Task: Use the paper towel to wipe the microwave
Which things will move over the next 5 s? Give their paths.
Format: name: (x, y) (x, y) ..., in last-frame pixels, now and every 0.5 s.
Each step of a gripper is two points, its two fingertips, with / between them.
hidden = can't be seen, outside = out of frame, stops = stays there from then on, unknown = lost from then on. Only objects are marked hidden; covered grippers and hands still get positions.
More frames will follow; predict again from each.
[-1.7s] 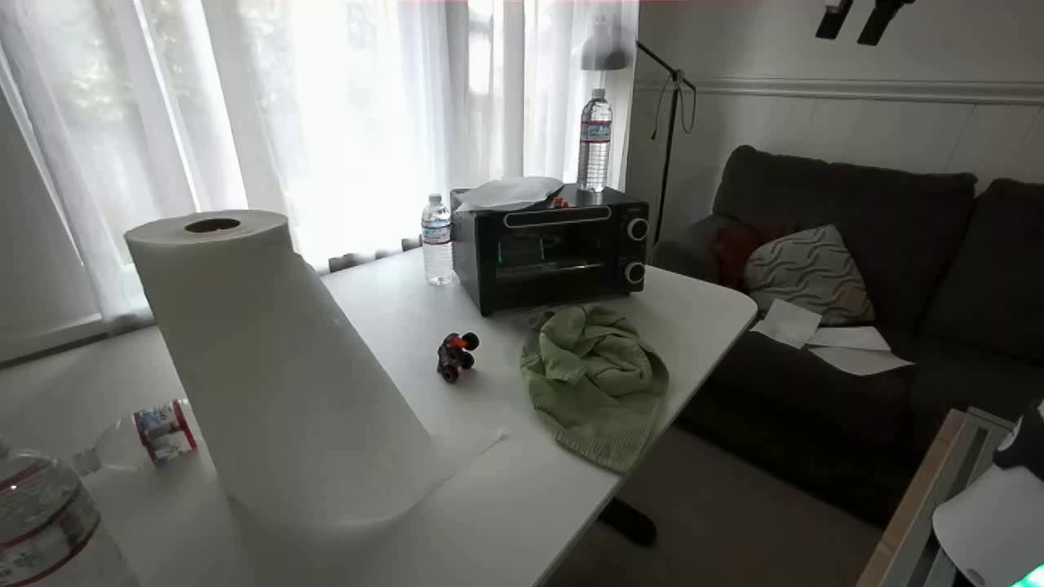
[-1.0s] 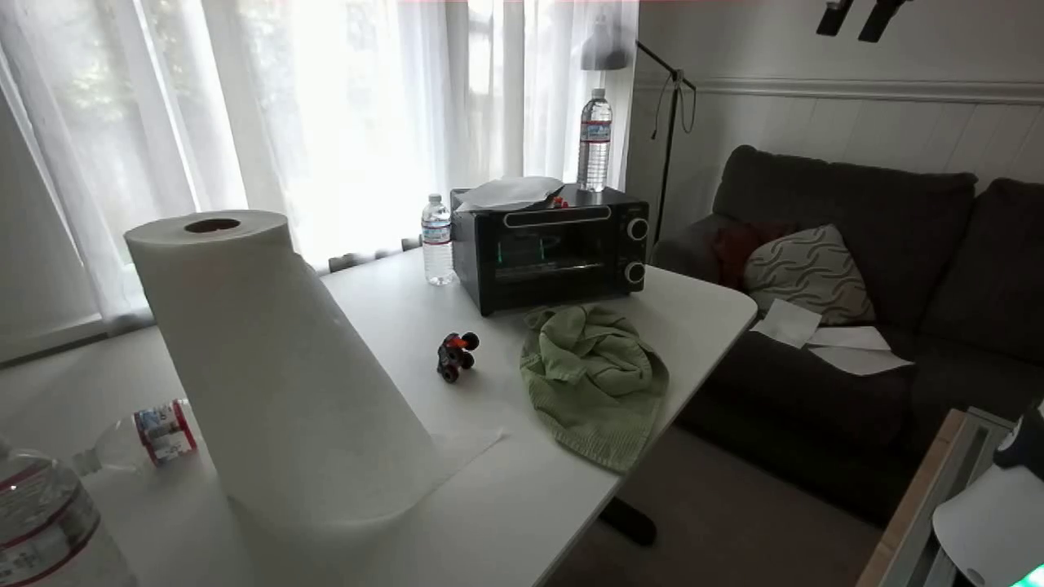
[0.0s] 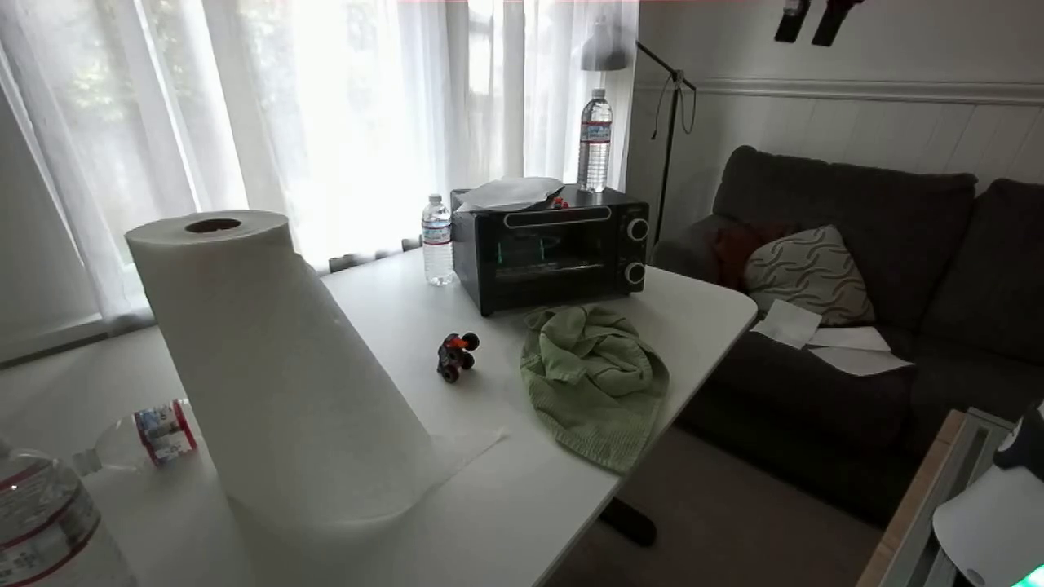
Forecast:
gripper: (817, 44)/(782, 43) (709, 49)/(676, 54) (646, 62)/(618, 68) (645, 63)/(617, 69) (644, 64)/(616, 70) (619, 80)/(591, 89) (600, 101)/(573, 110) (597, 111)/(570, 121) (588, 131)/(565, 142) (570, 160)/(547, 172) (546, 175)/(521, 187)

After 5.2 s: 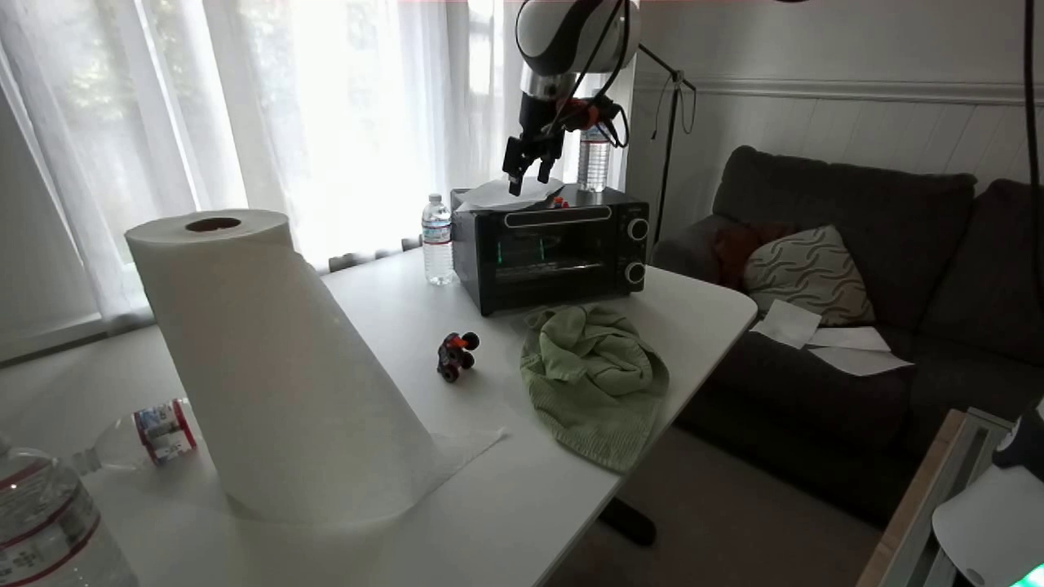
white paper towel sheet: (509, 194) (510, 194) (511, 193) (495, 195) (491, 196) (478, 192) (458, 187) (440, 185) (443, 181) (477, 174) (504, 181)
gripper: (542, 181)/(516, 193) (531, 195)/(513, 203) (521, 196)/(518, 198) (501, 200)/(500, 200) (501, 199)/(500, 200) (491, 195)/(490, 196) (465, 192)/(464, 192) (447, 199)/(446, 200) (451, 164)/(449, 164) (496, 153)/(494, 154) (516, 180)/(514, 181)

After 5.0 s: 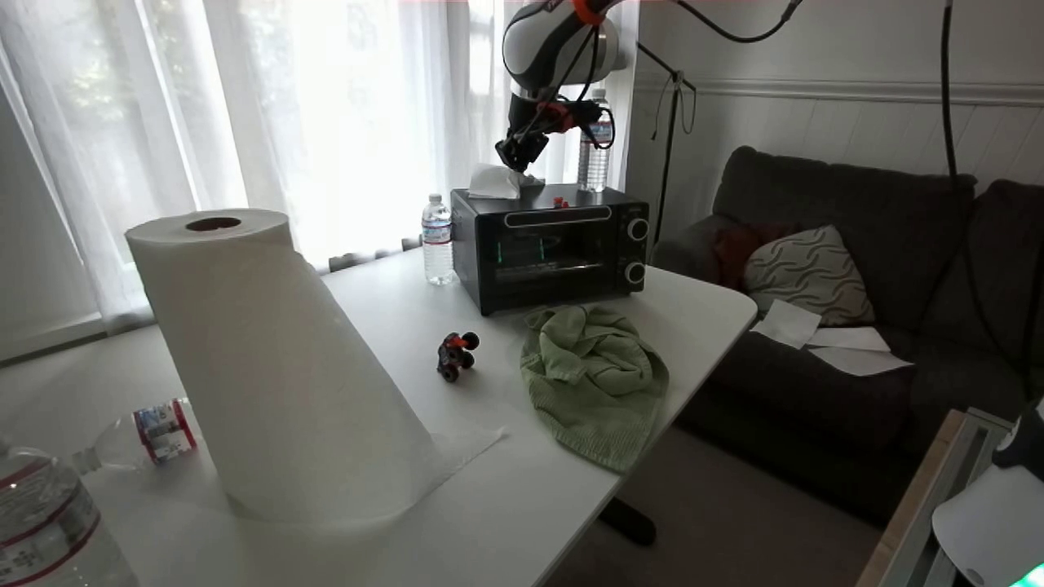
white paper towel sheet: (504, 181) (508, 191) (493, 201) (476, 201) (482, 175) (501, 175) (511, 188) (506, 195) (493, 198) (474, 191) (465, 185)
gripper: (516, 180)/(514, 181) (516, 195)/(514, 196) (503, 204)/(502, 204) (490, 203)/(489, 204) (494, 169)/(493, 169) (517, 166)/(516, 166) (524, 188)/(523, 188) (518, 199)/(517, 199) (505, 204)/(504, 204) (482, 208)/(481, 208) (480, 173)/(479, 174)

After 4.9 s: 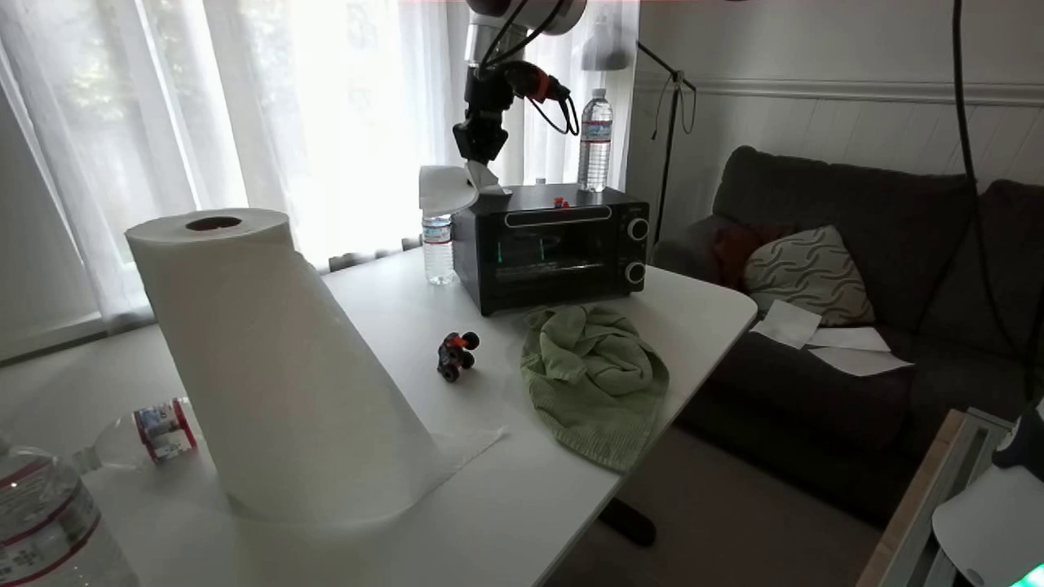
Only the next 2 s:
white paper towel sheet: (460, 186) (478, 182) (496, 177) (509, 186) (508, 193)
gripper: (476, 184)/(475, 184) (494, 156)/(493, 156) (514, 165)/(513, 165) (522, 186)/(520, 186) (528, 180)/(511, 185)

